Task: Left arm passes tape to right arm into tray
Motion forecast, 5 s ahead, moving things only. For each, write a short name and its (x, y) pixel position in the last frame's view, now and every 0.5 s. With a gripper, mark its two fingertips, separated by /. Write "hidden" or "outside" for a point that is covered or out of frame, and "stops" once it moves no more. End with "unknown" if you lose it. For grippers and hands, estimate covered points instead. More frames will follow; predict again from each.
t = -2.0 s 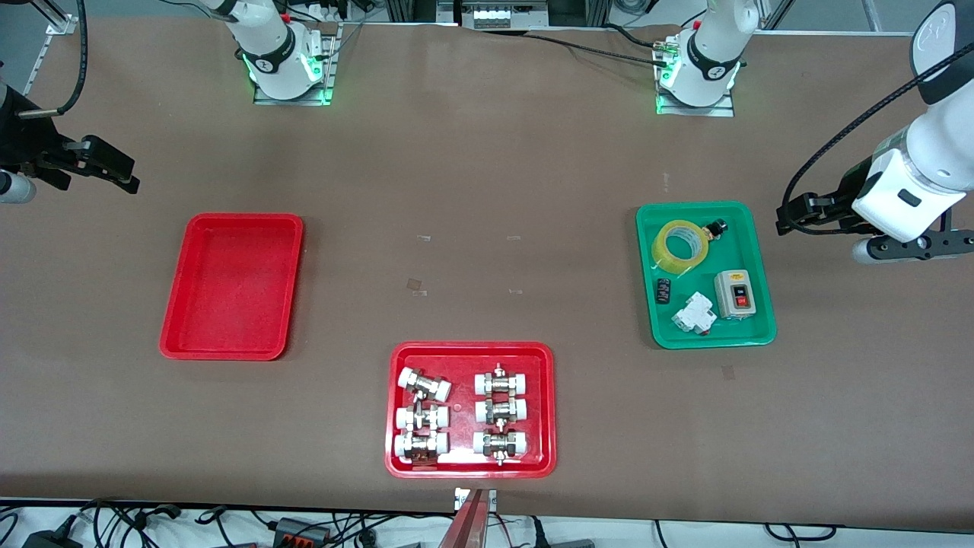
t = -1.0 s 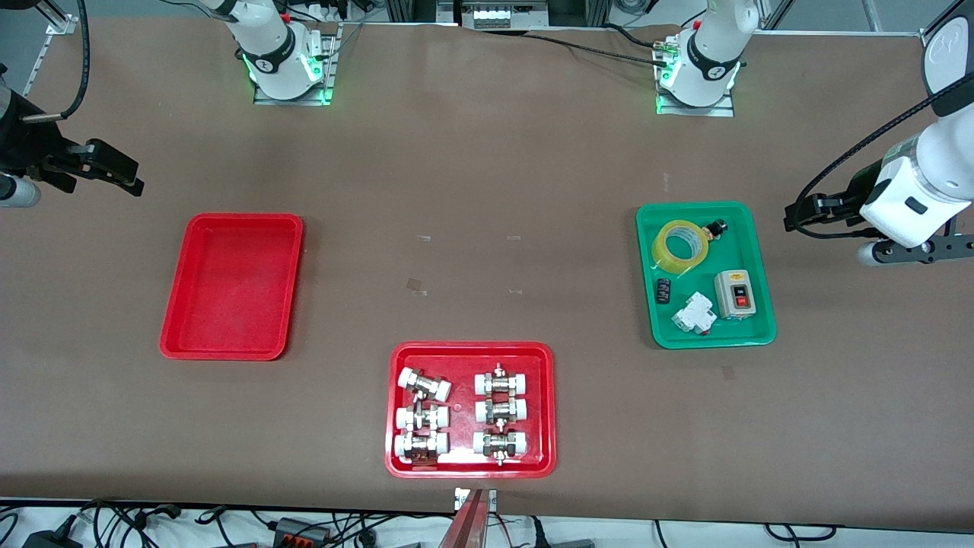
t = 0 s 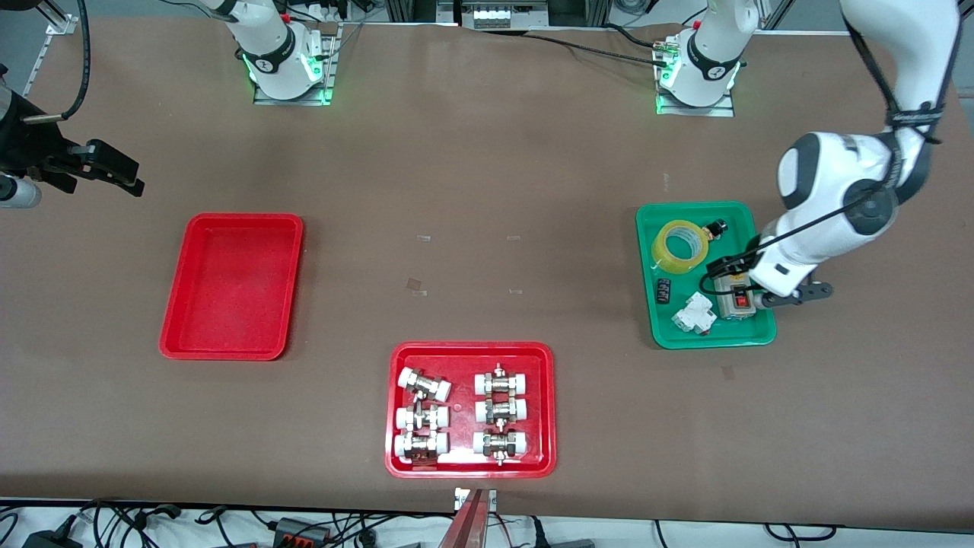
yellow tape roll: (679, 245) (679, 245) (679, 245) (680, 246) (685, 247) (699, 246) (664, 234) (558, 233) (476, 254) (432, 271) (415, 282)
robot's left gripper: (712, 276)/(753, 268) (684, 256)/(721, 247) (676, 248)/(713, 239) (684, 243)/(712, 235) (698, 241)/(706, 239) (711, 241)/(720, 237) (691, 218)/(702, 216) (573, 230)/(583, 226) (490, 237)/(499, 233) (443, 257)/(450, 250) (415, 261)/(420, 253)
robot's right gripper: (76, 187)/(138, 190) (76, 187)/(138, 190) (76, 187)/(138, 190) (76, 187)/(138, 190) (76, 187)/(138, 190) (77, 187)/(139, 190) (77, 187)/(138, 191) (95, 197)/(153, 201) (176, 209)/(220, 203) (258, 243)/(283, 226) (331, 270)/(354, 251)

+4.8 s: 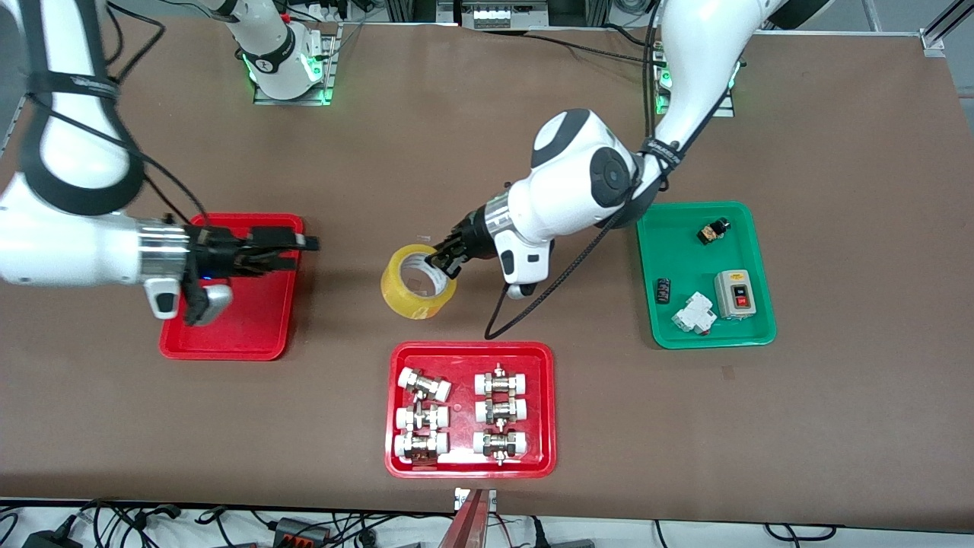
yellow tape roll: (417, 282) (412, 282) (407, 282) (404, 282) (403, 284) (400, 288) (310, 285) (263, 273) (255, 272) stops
robot's left gripper: (428, 262)/(433, 254) (412, 263)/(416, 254) (412, 264)/(417, 255) (411, 263)/(416, 254) (411, 263)/(415, 255) (433, 301)/(446, 271) (575, 311)/(612, 286) (700, 267)/(752, 250) (779, 259)/(840, 255) (785, 228)/(844, 223) (780, 219)/(838, 216)
robot's right gripper: (295, 262)/(317, 244) (355, 274)/(379, 255) (365, 288)/(389, 271) (380, 295)/(402, 281) (386, 295)/(400, 286) (384, 297)/(398, 288) (294, 293)/(305, 286) (244, 279)/(251, 270) (245, 271)/(250, 263) (227, 283)/(242, 264) (207, 307)/(231, 279)

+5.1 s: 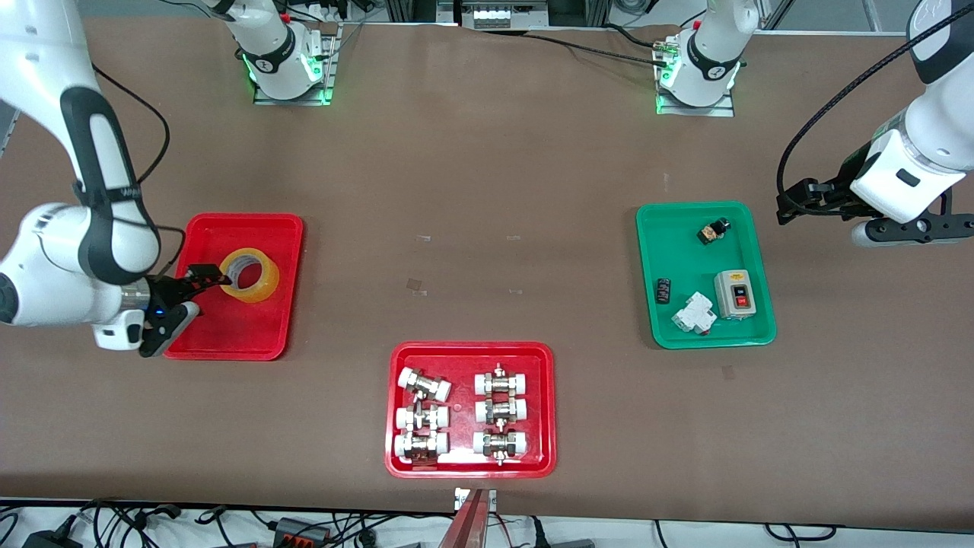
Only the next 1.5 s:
robot's right gripper: (201, 309)/(227, 281) (139, 270)/(185, 250) (88, 197)/(147, 190) (60, 183)/(123, 186)

